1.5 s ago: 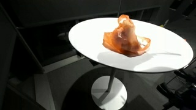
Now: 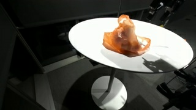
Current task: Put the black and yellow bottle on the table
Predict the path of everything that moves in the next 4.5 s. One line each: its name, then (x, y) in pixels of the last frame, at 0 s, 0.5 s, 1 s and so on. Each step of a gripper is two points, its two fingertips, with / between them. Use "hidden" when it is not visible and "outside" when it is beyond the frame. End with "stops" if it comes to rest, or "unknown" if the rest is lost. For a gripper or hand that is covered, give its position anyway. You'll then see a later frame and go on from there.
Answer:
black and yellow bottle: hidden hidden hidden hidden hidden (135, 19) (145, 24) (154, 29) (156, 33) (156, 33)
black robot gripper: (148, 20)/(161, 21) (136, 22)/(150, 22) (129, 22)/(139, 24) (127, 23)/(133, 25) (128, 20)/(133, 21) (134, 11)/(140, 12) (144, 17)/(150, 18) (153, 22)/(160, 23) (152, 25)/(164, 26) (152, 20)/(165, 24)

